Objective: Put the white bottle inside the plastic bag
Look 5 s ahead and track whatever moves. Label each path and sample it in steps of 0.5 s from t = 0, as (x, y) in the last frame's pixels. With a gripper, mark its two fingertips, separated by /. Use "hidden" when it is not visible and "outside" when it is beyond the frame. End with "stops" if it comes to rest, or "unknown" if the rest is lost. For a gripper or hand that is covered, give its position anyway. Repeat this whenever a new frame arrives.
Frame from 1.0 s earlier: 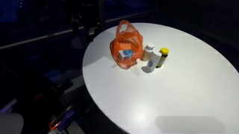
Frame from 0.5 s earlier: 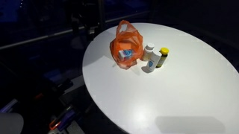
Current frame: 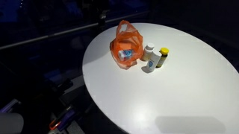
white pill bottle with yellowish label: (148, 52) (148, 52) (148, 52) (148, 52) (148, 52) (148, 52) (148, 52) (148, 52) (148, 52) (150, 46) (150, 33)
gripper: (100, 28)/(87, 23) (120, 17)/(107, 13) (137, 24)/(124, 17) (141, 33)/(131, 24) (143, 32)/(133, 23) (149, 34)/(140, 24) (152, 43)/(144, 33) (153, 49)/(145, 39) (153, 51)/(148, 44) (155, 45)/(152, 40) (157, 30)/(153, 26)

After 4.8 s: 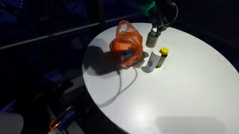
white pill bottle with yellowish label: (152, 38) (146, 26) (139, 29) (132, 32) (131, 34) (131, 36) (131, 37) (131, 39) stops
gripper: (157, 36)/(154, 32) (152, 23)/(148, 19) (140, 23)/(137, 19) (135, 28)/(132, 24) (135, 35)/(131, 30) (136, 34)/(133, 30) (135, 35)/(132, 31) (135, 37)/(132, 33) (140, 35)/(133, 28) (142, 36)/(135, 27) (136, 31)/(128, 21)

